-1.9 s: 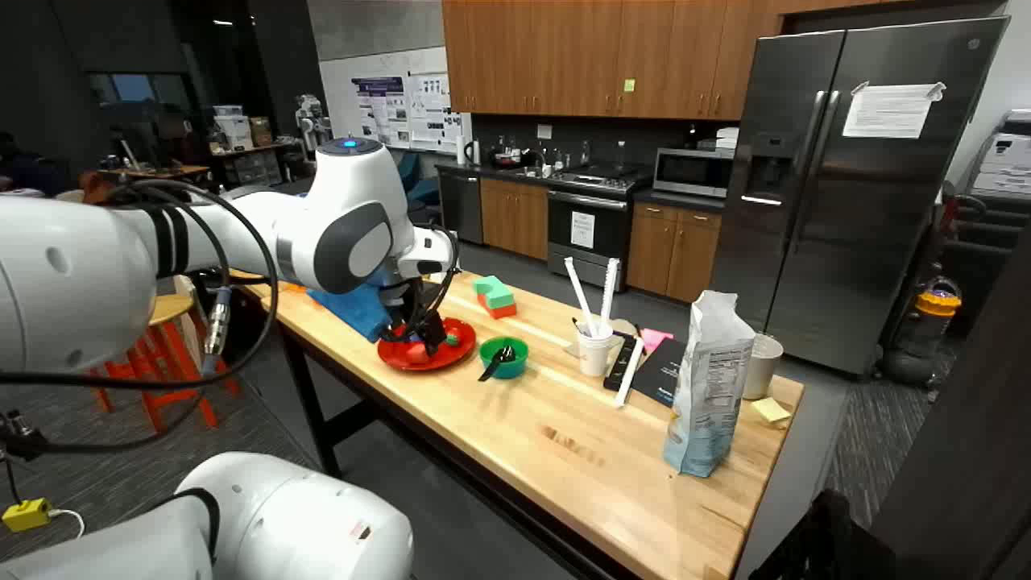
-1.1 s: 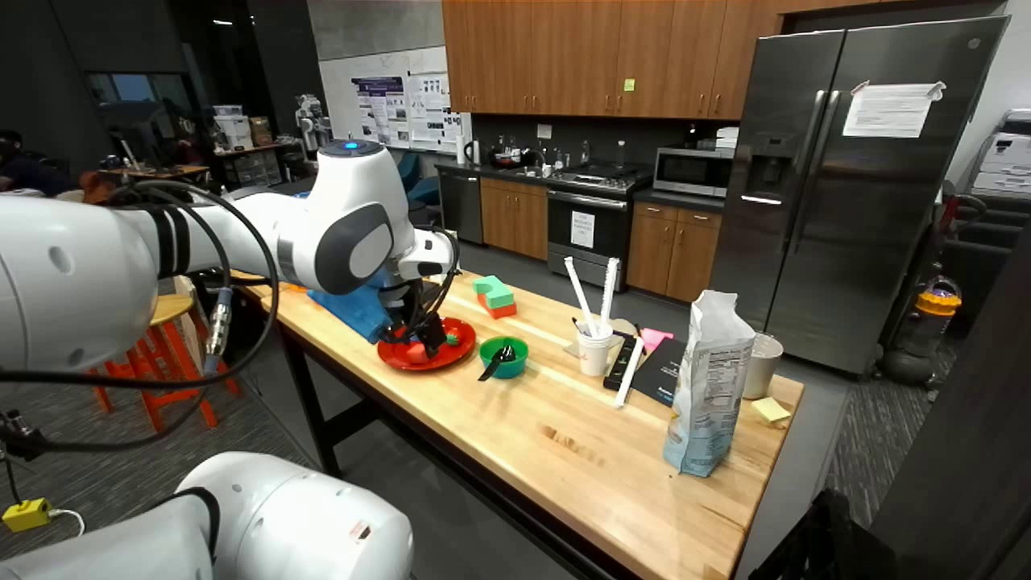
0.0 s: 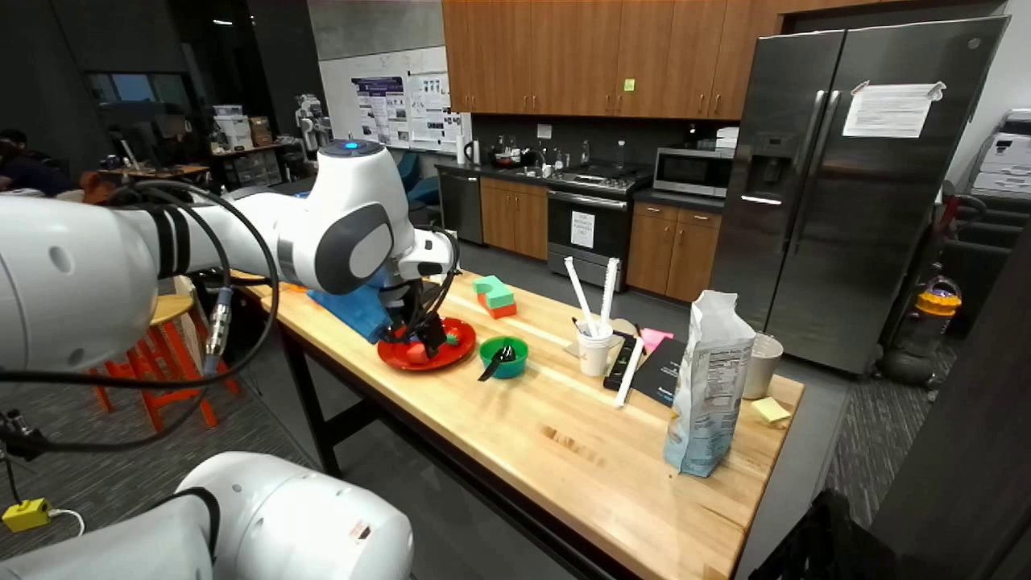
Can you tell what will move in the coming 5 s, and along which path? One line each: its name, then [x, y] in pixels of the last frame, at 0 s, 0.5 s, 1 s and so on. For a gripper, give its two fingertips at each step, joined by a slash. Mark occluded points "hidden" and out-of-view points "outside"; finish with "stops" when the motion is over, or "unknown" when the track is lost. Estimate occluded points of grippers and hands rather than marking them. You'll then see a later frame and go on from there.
gripper: [434, 355]/[401, 331] [434, 355]/[401, 331] [438, 349]/[402, 329] [446, 343]/[402, 333] [422, 347]/[381, 344] [425, 353]/[386, 351] [441, 360]/[402, 362] [457, 363]/[418, 367] [465, 365]/[428, 364] stops

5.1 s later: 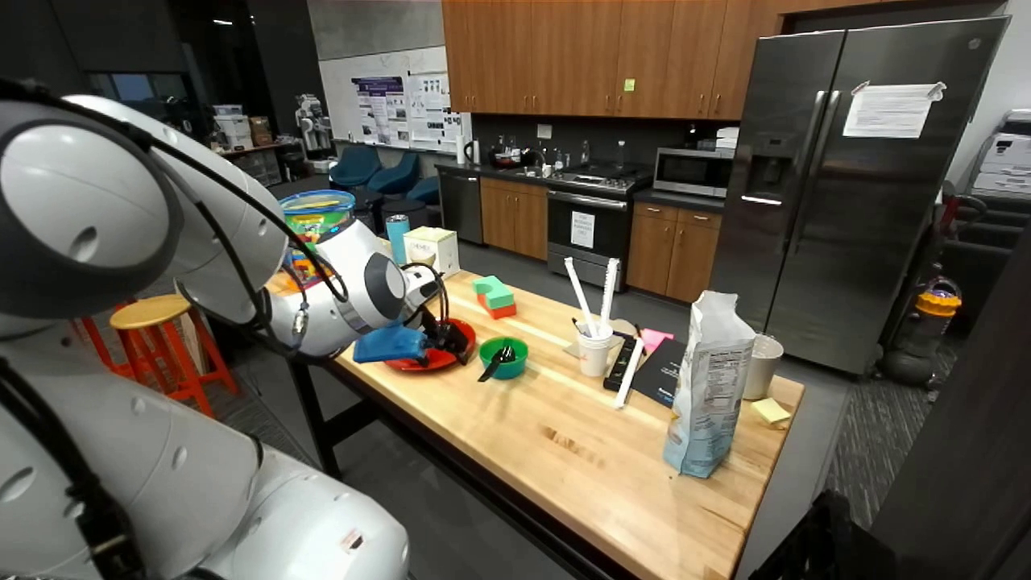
gripper: [466, 362]/[430, 365] [469, 363]/[436, 367] [506, 359]/[472, 363] [502, 360]/[468, 363] [507, 368]/[471, 374] [505, 351]/[468, 362] [504, 368]/[466, 379] [506, 370]/[468, 382] [499, 373]/[480, 379] [493, 376]/[491, 376] [501, 370]/[500, 371]

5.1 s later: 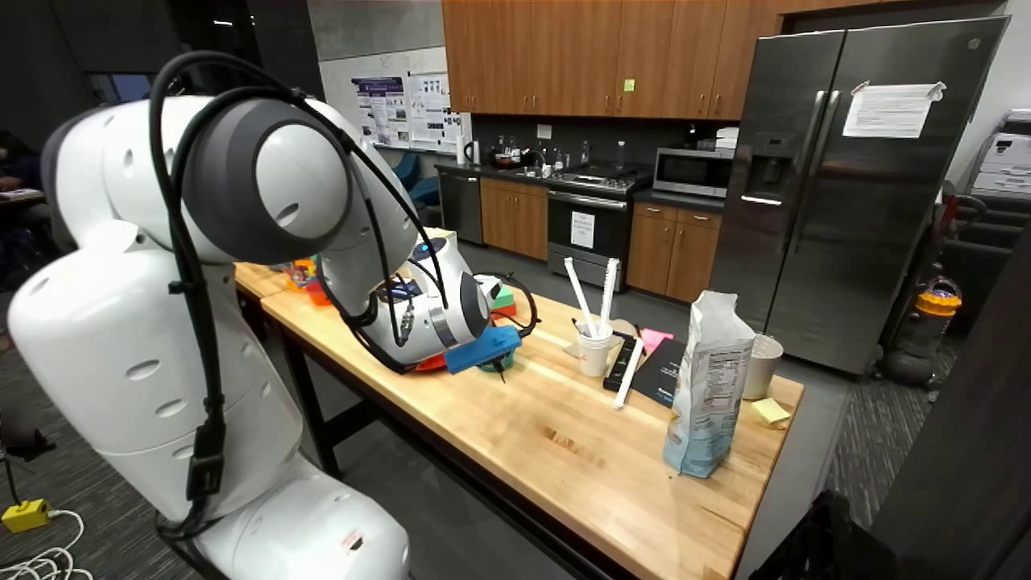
black serving spoon: [495, 358] [488, 343] [473, 332] [461, 330] [448, 327] [443, 329] [448, 337] [452, 344] [459, 354] [476, 358] [488, 339]
red plate: [427, 345] [427, 345] [427, 345] [427, 345] [427, 345] [427, 345] [426, 345] [426, 345] [425, 343] [437, 339] [448, 338]
gripper: [502, 368]/[501, 368] [502, 354]/[500, 354] [469, 337]/[468, 337] [455, 336]/[454, 336] [446, 335]/[444, 335] [445, 331]/[444, 331] [442, 345]/[441, 345] [442, 357]/[441, 357] [451, 365]/[449, 365] [479, 370]/[478, 370] [497, 359]/[496, 360]

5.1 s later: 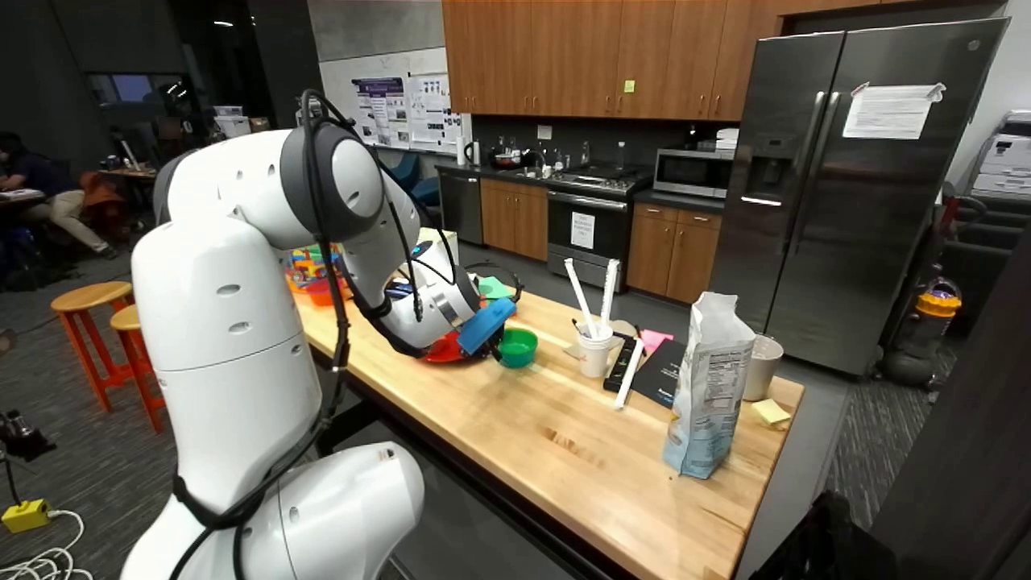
black serving spoon: [490, 337] [492, 313] [499, 292] [503, 302] [498, 315] [481, 316] [455, 317] [456, 323] [453, 332] [450, 338] [448, 342]
gripper: [500, 356]/[499, 357] [509, 320]/[508, 321] [510, 287]/[510, 288] [518, 305]/[518, 307] [514, 330]/[513, 331] [488, 331]/[487, 332] [447, 326]/[446, 326] [457, 330]/[456, 330] [448, 344]/[447, 344] [438, 349]/[436, 348] [435, 352]/[434, 352]

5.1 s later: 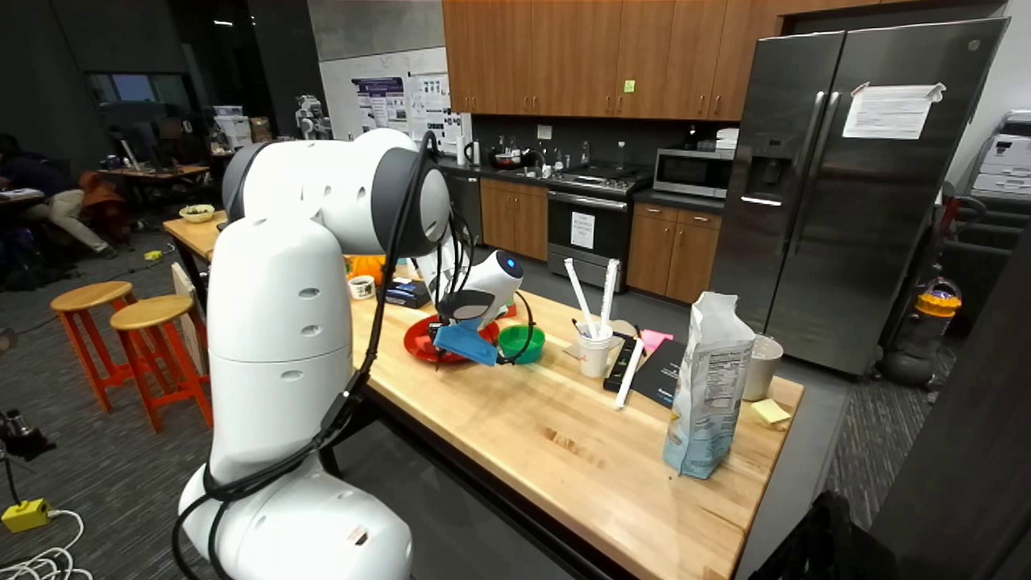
black serving spoon: [448, 343] [459, 339] [471, 335] [472, 332] [467, 329] [461, 326] [461, 335] [458, 345] [459, 341] [457, 324] [446, 320]
gripper: [439, 355]/[438, 355] [462, 370]/[461, 370] [481, 357]/[480, 357] [471, 338]/[470, 338] [459, 332]/[458, 332] [435, 324]/[434, 324] [438, 338]/[437, 337] [447, 370]/[446, 370] [473, 348]/[471, 348] [465, 336]/[464, 336] [463, 338]/[462, 339]

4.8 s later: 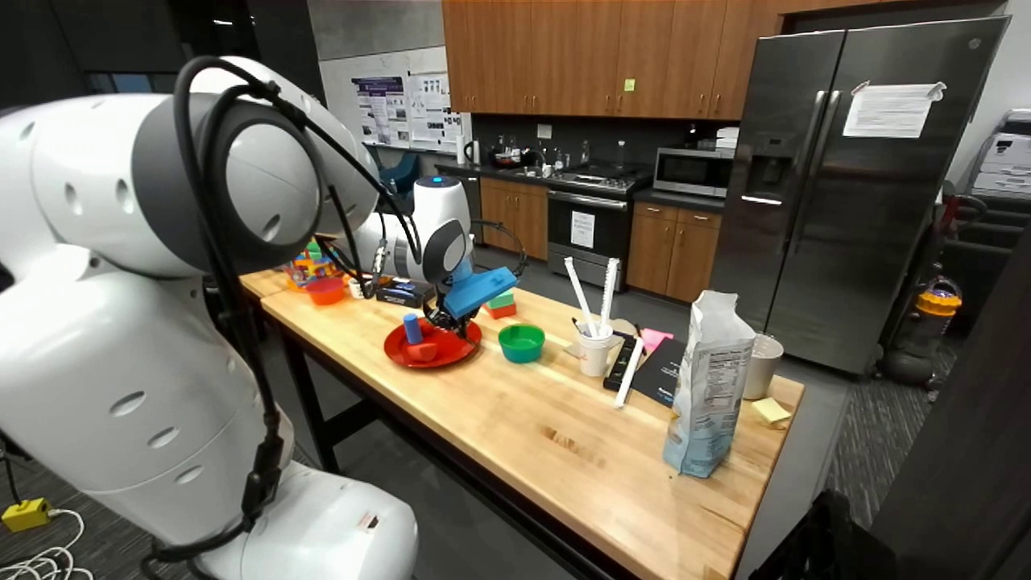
black serving spoon: [448, 319] [442, 324] [421, 347] [412, 363] [411, 364] [409, 363] [412, 362] [427, 356] [447, 345] [435, 337] [420, 340]
gripper: [463, 336]/[462, 337] [461, 340]/[460, 340] [446, 357]/[445, 357] [448, 369]/[448, 369] [447, 370]/[447, 371] [440, 365]/[439, 366] [447, 364]/[446, 365] [454, 358]/[454, 359] [481, 340]/[481, 341] [468, 344]/[468, 345] [448, 346]/[447, 346]

